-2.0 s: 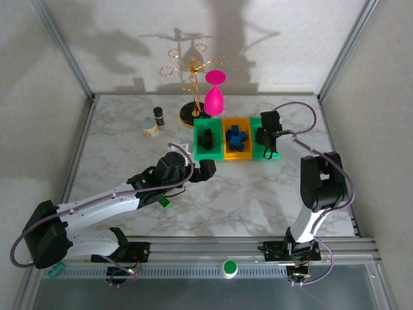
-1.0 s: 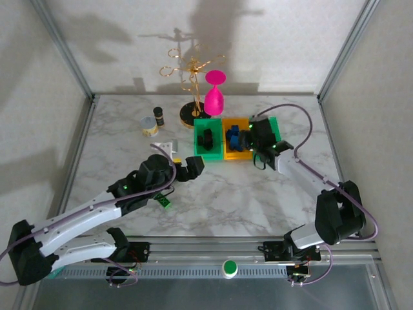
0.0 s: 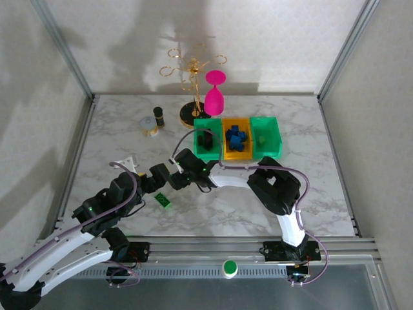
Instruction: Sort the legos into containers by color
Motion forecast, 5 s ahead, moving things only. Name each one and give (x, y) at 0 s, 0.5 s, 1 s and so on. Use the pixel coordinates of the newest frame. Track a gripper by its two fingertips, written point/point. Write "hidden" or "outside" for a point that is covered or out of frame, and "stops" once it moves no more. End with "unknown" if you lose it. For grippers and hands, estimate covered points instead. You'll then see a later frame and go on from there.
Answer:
small green lego: hidden (171, 172) (175, 170) hidden hidden hidden hidden hidden (264, 133) stops
robot's left gripper: (144, 173)/(163, 165) (140, 174)/(160, 165) (140, 174)/(160, 165) (152, 171)/(171, 164) (181, 168)/(201, 165) (189, 166)/(209, 165) (189, 165)/(209, 164) (186, 163)/(206, 163) (160, 169)/(180, 164) (137, 177)/(157, 168) (127, 181)/(146, 169)
robot's right gripper: (173, 180)/(185, 171) (173, 179)/(179, 173) (176, 177)/(179, 174) (202, 159)/(207, 158) (253, 143)/(258, 144) (263, 137)/(268, 138) (260, 131)/(267, 133) (260, 126)/(269, 128) (217, 162)/(229, 161) (175, 200)/(187, 192) (156, 209)/(169, 198)

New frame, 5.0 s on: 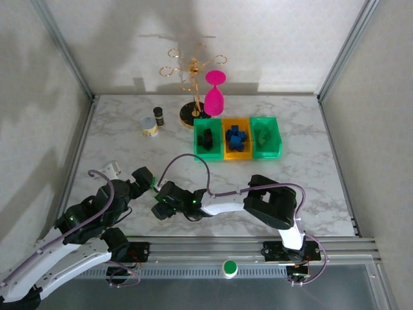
long green lego: (163, 200) hidden hidden hidden hidden hidden (260, 144) stops
robot's left gripper: (127, 181)/(146, 169) (126, 181)/(145, 169) (127, 180)/(145, 168) (147, 171)/(167, 162) (184, 167)/(204, 165) (193, 164)/(213, 164) (192, 164)/(212, 164) (164, 166)/(185, 162) (131, 173)/(152, 163) (117, 175)/(137, 163) (115, 175)/(135, 163)
robot's right gripper: (156, 209)/(169, 198) (161, 204)/(169, 197) (167, 203)/(174, 198) (200, 168)/(208, 167) (255, 144)/(263, 145) (259, 130)/(266, 132) (258, 127)/(267, 129) (217, 148)/(230, 149) (166, 181)/(180, 179) (146, 179)/(162, 176) (149, 178)/(162, 175)

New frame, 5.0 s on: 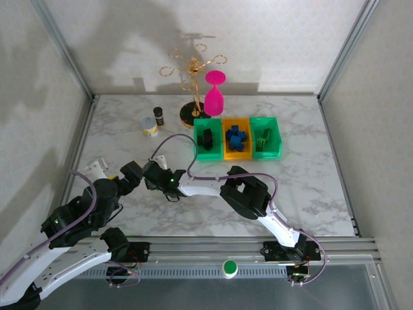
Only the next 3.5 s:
robot's left gripper: (115, 175)/(135, 163) (115, 175)/(135, 163) (115, 175)/(134, 162) (128, 170)/(147, 159) (162, 161)/(183, 155) (173, 158)/(193, 154) (159, 150)/(180, 143) (100, 160)/(120, 147)
robot's right gripper: (150, 178)/(162, 175) (150, 186)/(163, 182) (158, 186)/(165, 183) (185, 165)/(193, 164) (253, 137)/(261, 140) (260, 129)/(268, 131) (266, 119)/(284, 124) (294, 155)/(315, 165)

